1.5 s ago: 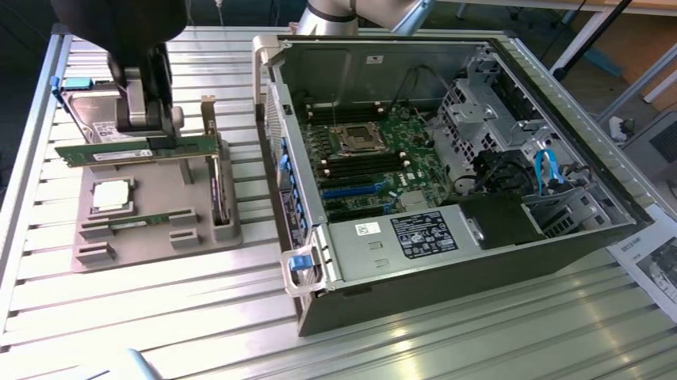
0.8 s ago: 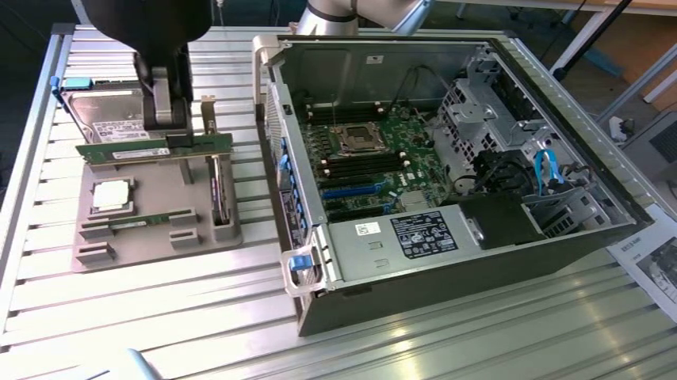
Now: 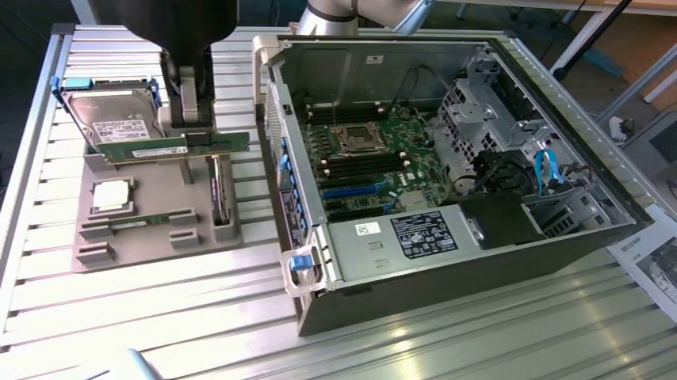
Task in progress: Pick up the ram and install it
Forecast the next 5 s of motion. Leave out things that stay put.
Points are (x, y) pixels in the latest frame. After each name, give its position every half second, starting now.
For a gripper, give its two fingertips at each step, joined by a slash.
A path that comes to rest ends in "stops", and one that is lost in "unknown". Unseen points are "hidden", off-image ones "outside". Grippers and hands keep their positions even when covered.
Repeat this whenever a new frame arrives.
green RAM stick: (173, 148) (186, 147) (198, 146) (210, 144) (221, 144) (233, 143) (244, 142) (260, 141) (271, 140) (284, 139) (304, 137)
black robot gripper: (198, 146)/(199, 141) (210, 145)/(211, 140) (223, 143)/(224, 139) (235, 142)/(236, 138) (245, 141)/(245, 137) (258, 141)/(258, 137) (269, 140)/(269, 136) (284, 139)/(284, 134) (294, 138)/(294, 133) (308, 137)/(308, 132) (326, 135)/(326, 131)

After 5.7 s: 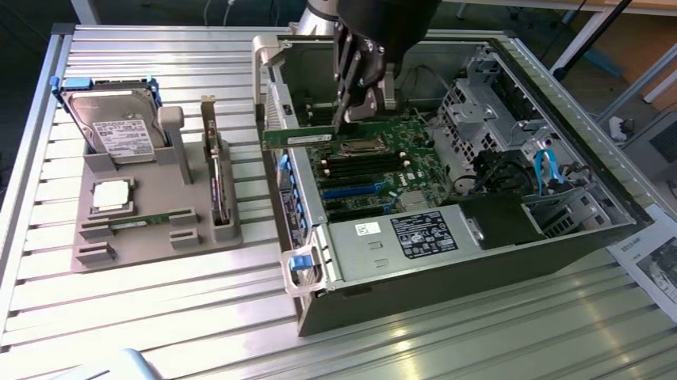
green RAM stick: (324, 136) (337, 135) (350, 134) (364, 133) (378, 132) (388, 130) (400, 129) (412, 129) (418, 128) stops
black robot gripper: (346, 134)/(346, 130) (360, 133)/(360, 128) (372, 131)/(372, 127) (385, 131)/(385, 127) (399, 130)/(399, 126) (409, 129)/(409, 125) (421, 128)/(421, 124) (433, 127)/(433, 122) (439, 127)/(439, 122) stops

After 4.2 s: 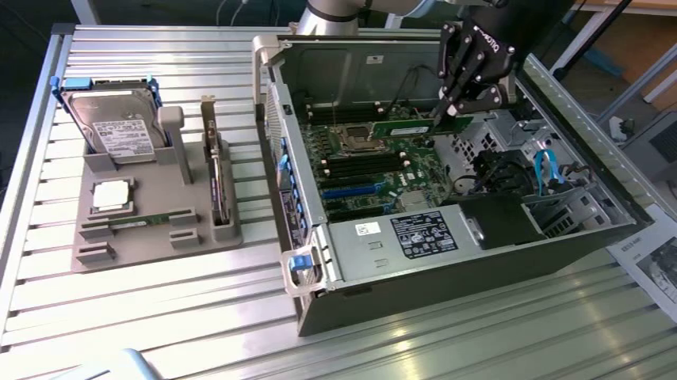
green RAM stick: (421, 128) (420, 126) (419, 124) (417, 122) (416, 120) (411, 110) (405, 99) (401, 94) (400, 92) stops
black robot gripper: (441, 127)/(441, 122) (440, 125)/(440, 120) (439, 123)/(439, 118) (437, 121)/(437, 116) (436, 119)/(436, 114) (430, 109)/(430, 105) (424, 97)/(424, 94) (420, 92)/(420, 89) (418, 90)/(418, 87) stops

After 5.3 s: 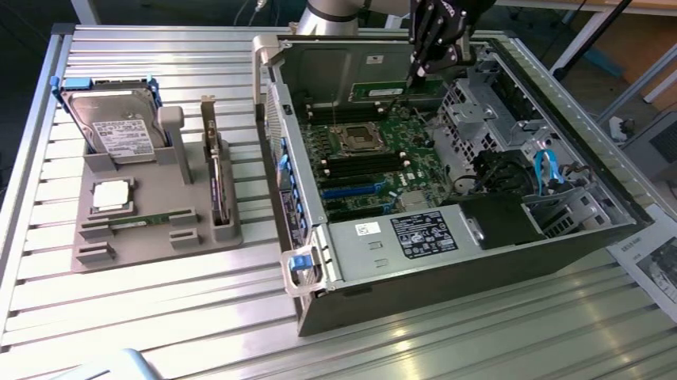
green RAM stick: (396, 90) (393, 97) (391, 104) (388, 111) (386, 117) (384, 124) (381, 131) (380, 135) stops
black robot gripper: (414, 88)/(414, 84) (411, 95)/(411, 92) (409, 102)/(409, 99) (406, 109)/(406, 106) (404, 115)/(404, 112) (400, 122)/(400, 119) (398, 128)/(398, 125) (397, 133)/(397, 130) stops

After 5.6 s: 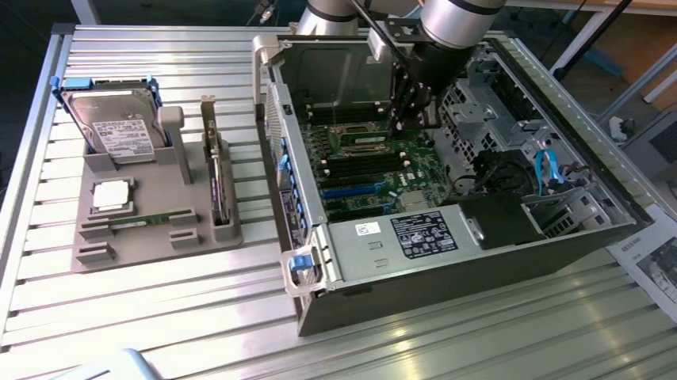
green RAM stick: (379, 138) (379, 138) (379, 138) (378, 141) (376, 145) (374, 149) (374, 149) (374, 151) (373, 153) stops
black robot gripper: (396, 136)/(396, 133) (396, 137)/(396, 133) (396, 137)/(396, 134) (394, 140)/(394, 137) (392, 143)/(392, 140) (390, 147)/(390, 144) (390, 148)/(390, 144) (390, 149)/(390, 146) stops

